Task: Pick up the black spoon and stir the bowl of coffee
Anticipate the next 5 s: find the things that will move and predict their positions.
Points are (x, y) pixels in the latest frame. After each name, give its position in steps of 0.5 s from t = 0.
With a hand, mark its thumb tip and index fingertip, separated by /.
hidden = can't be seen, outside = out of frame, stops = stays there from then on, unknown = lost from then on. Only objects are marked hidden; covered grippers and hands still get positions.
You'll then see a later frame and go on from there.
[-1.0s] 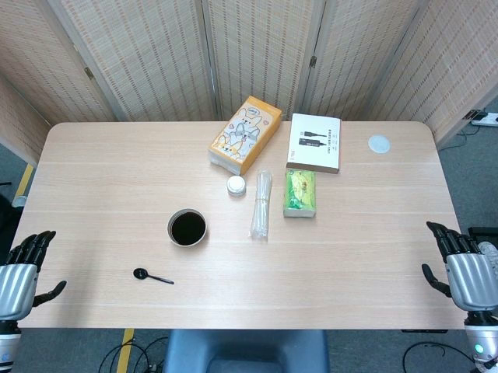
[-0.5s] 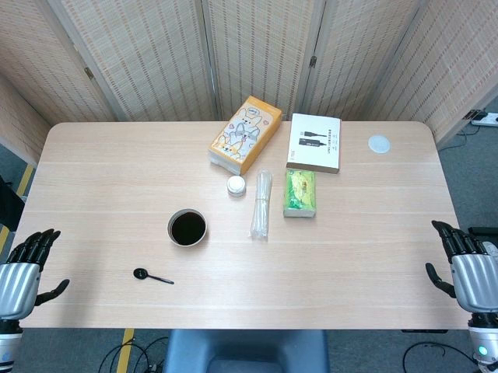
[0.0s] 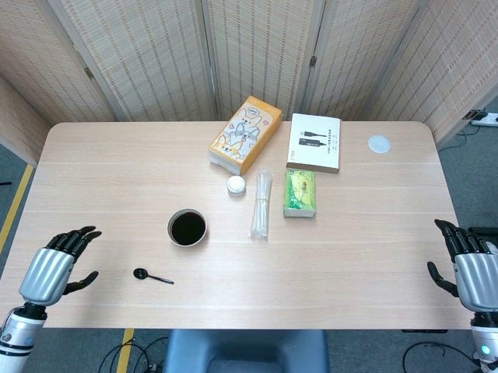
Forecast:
black spoon: (153, 277) (153, 277) (153, 277) (153, 277) (153, 277) (153, 277) (153, 277) (154, 276) (156, 270) (164, 250) (186, 231)
left robot hand: (97, 273)/(100, 232) (132, 274)/(140, 252) (154, 283)/(161, 265) (160, 286)/(166, 274) (160, 284)/(165, 275) (161, 283)/(165, 276) (162, 282)/(164, 277) (163, 281)/(164, 277) (165, 275)/(167, 271) (173, 255)/(174, 250) (195, 234)/(195, 228)
right robot hand: (430, 263)/(435, 220) (432, 263)/(439, 221) (431, 263)/(436, 221) (430, 264)/(436, 221) (429, 264)/(435, 221) (431, 264)/(437, 221) (432, 264)/(437, 221) (432, 263)/(438, 221) (432, 264)/(438, 221) (433, 265)/(440, 222) (439, 267)/(446, 225)

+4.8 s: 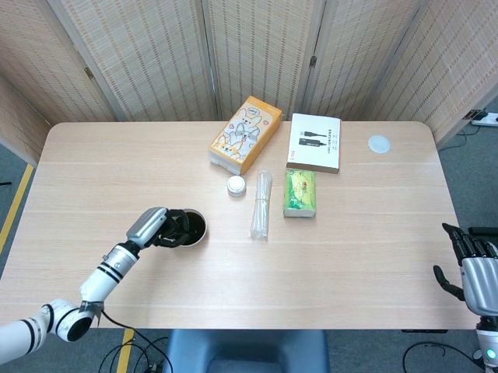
black spoon: (178, 232) (197, 229) (199, 225) (195, 226) (198, 230) (191, 224) (202, 229) (197, 228) (194, 229) (195, 228) (193, 225)
left robot hand: (187, 236)/(188, 230) (207, 231)/(207, 225) (210, 225)/(209, 220) (205, 227)/(204, 222) (208, 231)/(208, 226) (202, 223)/(201, 218) (212, 230)/(212, 225) (208, 228)/(207, 224) (204, 229)/(204, 225) (205, 228)/(204, 223) (201, 228)/(199, 202)
right robot hand: (436, 267)/(443, 224) (443, 269)/(451, 226) (445, 269)/(454, 226) stops

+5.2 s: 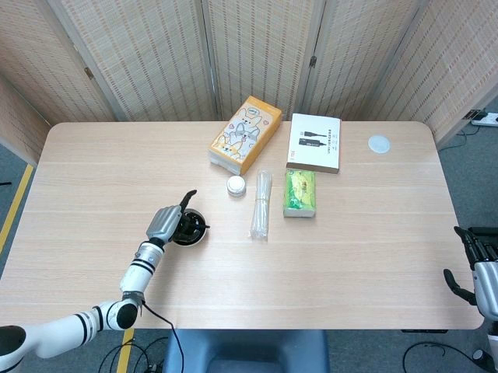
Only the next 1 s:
left robot hand: (199, 230)/(195, 191) (154, 221)/(149, 182) (100, 239)/(91, 203)
right robot hand: (446, 270)/(454, 227) (451, 268)/(461, 225) (438, 269)/(443, 226)

